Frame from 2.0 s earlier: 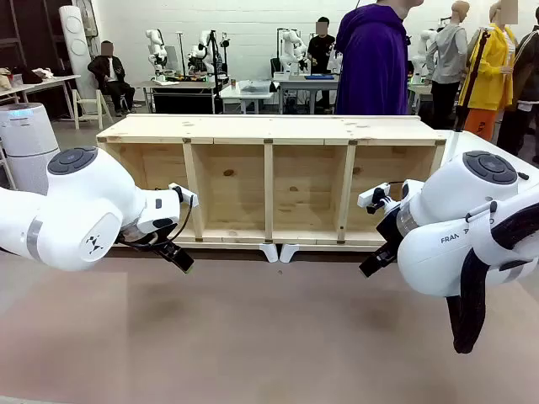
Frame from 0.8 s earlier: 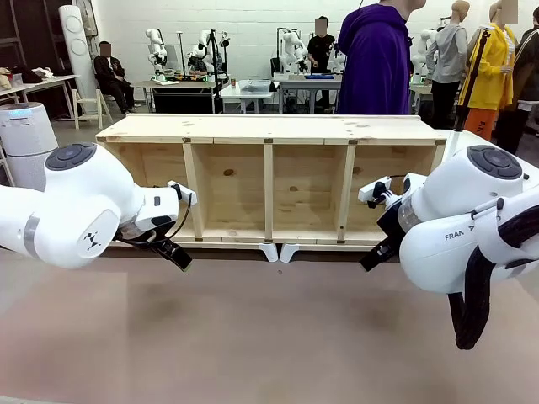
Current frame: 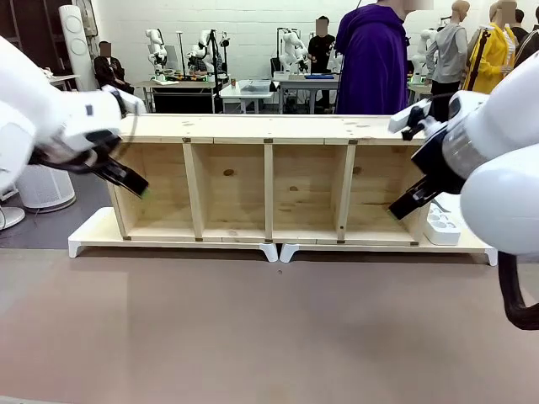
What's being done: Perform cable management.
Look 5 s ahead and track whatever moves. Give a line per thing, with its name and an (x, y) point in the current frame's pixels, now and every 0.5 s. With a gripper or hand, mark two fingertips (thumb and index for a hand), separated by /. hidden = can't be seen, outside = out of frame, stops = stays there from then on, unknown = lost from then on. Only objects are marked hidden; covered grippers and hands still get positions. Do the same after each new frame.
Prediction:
black power cable with plug: hidden (482, 170) (482, 170) (482, 170) (475, 170) (458, 169) hidden hidden hidden hidden hidden
robot's left gripper: (151, 196)/(117, 177) (84, 167)/(42, 147) (46, 172)/(2, 149) stops
robot's right gripper: (425, 191)/(392, 214) (476, 169)/(432, 192) (505, 167)/(454, 192) stops

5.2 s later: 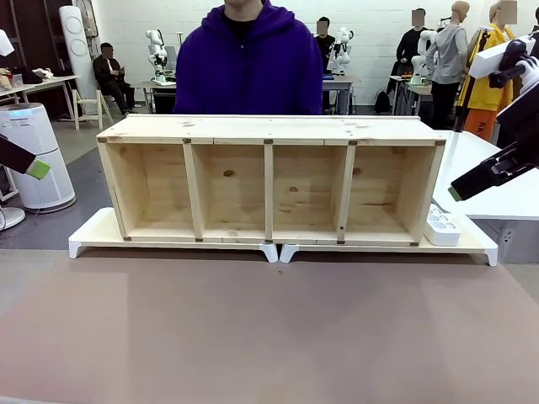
black power cable with plug: hidden hidden (215, 256) (222, 266) (224, 277) (223, 289) (222, 300) stops
robot's right gripper: (505, 167)/(454, 192) (505, 167)/(454, 192) (505, 167)/(454, 192) (505, 167)/(454, 192) (505, 167)/(454, 192) (505, 167)/(454, 192) (505, 167)/(454, 192) (505, 167)/(454, 192) (505, 167)/(454, 192) (445, 170)/(401, 197) (354, 186)/(311, 204)

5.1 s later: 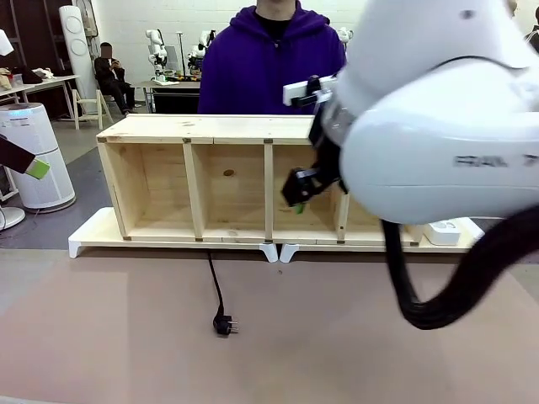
robot's right gripper: (339, 191)/(295, 208) (277, 223)/(233, 238) (255, 244)/(212, 255) (226, 274)/(182, 282) (230, 277)/(186, 287) (228, 277)/(184, 287) (230, 291)/(187, 302) (235, 308)/(194, 318) (240, 305)/(202, 315) (236, 313)/(216, 318) (226, 314)/(225, 315)

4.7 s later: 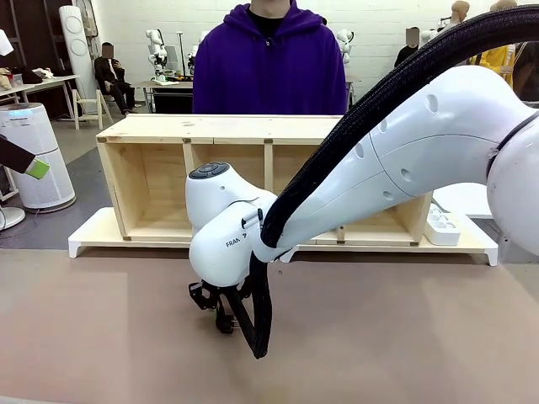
black power cable with plug: (219, 302) (224, 300) (224, 300) (224, 300) (224, 300) (222, 302) (241, 307) (275, 303) (294, 301) (295, 302) (337, 274)
robot's right gripper: (232, 313)/(220, 316) (228, 314)/(222, 315) (228, 314)/(222, 315) (228, 314)/(222, 315) (228, 314)/(222, 315) (227, 316)/(221, 318) (245, 336)/(239, 339) (298, 342)/(290, 343) (320, 344)/(312, 344) (322, 345)/(314, 345) (370, 308)/(361, 306)

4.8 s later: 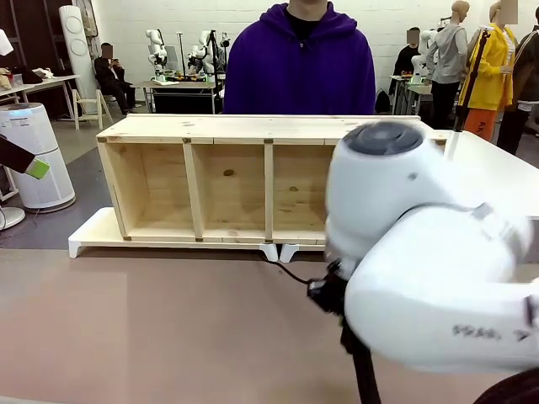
black power cable with plug: (312, 284) (374, 259) (392, 233) (389, 220) (386, 207) (383, 198) (386, 197) (393, 198) (395, 200) (397, 202) (398, 205)
robot's right gripper: (346, 328)/(338, 327) (423, 288)/(413, 285) (498, 241)/(488, 237) (489, 221)/(481, 218) (503, 203)/(495, 201) (476, 174)/(469, 172) (476, 174)/(469, 173) (500, 177)/(492, 176) (517, 168)/(510, 168) (501, 154)/(495, 154) (488, 160)/(482, 160)

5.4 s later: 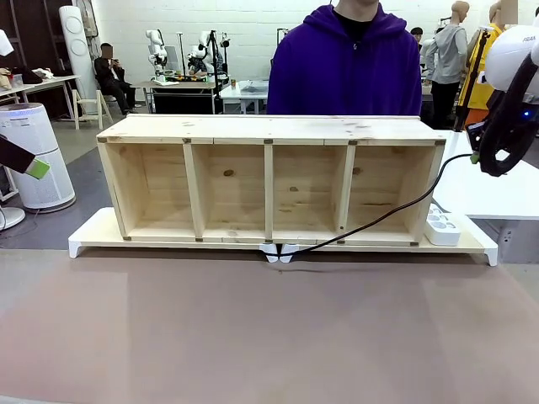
black power cable with plug: (395, 210) (393, 211) (393, 211) (395, 212) (397, 214) (400, 215) (403, 218) (403, 223) (413, 227) (420, 275) (425, 322)
hand on the right: outside outside (464, 152)/(461, 163) (466, 155)/(462, 166) (470, 160)/(465, 170) (474, 165)/(467, 173) (478, 172)/(470, 179) (482, 186)/(479, 194) (502, 191)/(502, 199) (523, 196)/(520, 205) (537, 200)/(534, 210)
robot's right gripper: (481, 162)/(475, 161) (477, 161)/(471, 161) (477, 161)/(471, 161) (477, 161)/(471, 161) (481, 162)/(469, 161) (491, 160)/(462, 159) (495, 158)/(460, 157) stops

